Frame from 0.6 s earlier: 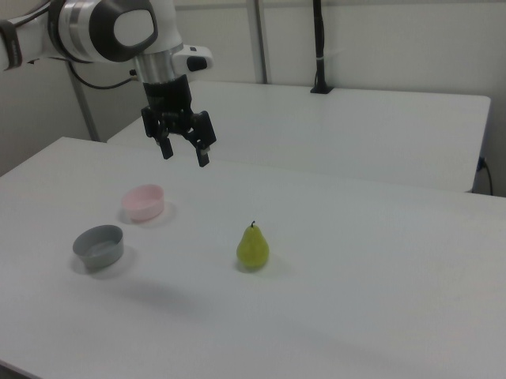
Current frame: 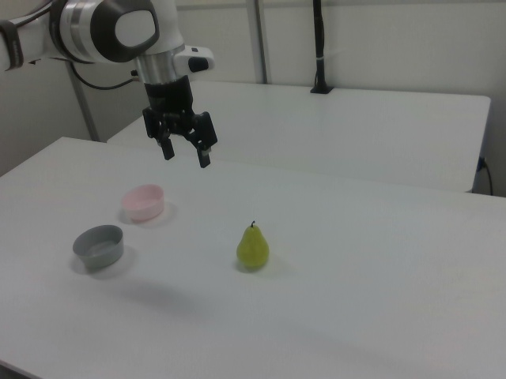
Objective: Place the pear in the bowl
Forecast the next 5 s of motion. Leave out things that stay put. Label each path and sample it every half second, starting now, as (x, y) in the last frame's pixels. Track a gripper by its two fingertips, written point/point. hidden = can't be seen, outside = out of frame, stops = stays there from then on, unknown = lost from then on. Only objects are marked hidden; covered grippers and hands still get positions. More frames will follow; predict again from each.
green pear: (253, 248) (253, 248) (253, 248) (253, 248) (253, 247) (253, 234) (253, 221) (253, 208) (204, 194) (156, 180) (146, 190)
gripper: (205, 165)/(173, 158) (214, 175)/(182, 167) (250, 199)/(219, 193) (259, 228)/(229, 222) (269, 242)/(236, 237) (269, 249)/(243, 246) (267, 246)/(246, 244) (265, 210)/(244, 208) (222, 188)/(202, 185) (165, 180)/(147, 178) (148, 180)/(132, 178)

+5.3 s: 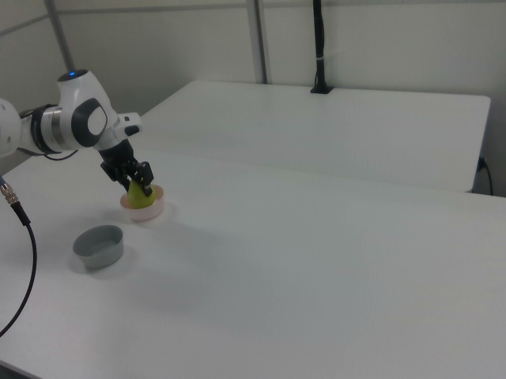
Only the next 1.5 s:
gripper: (149, 194)/(132, 192) (153, 192)/(128, 188) (152, 167)/(127, 162) (165, 154)/(134, 150)

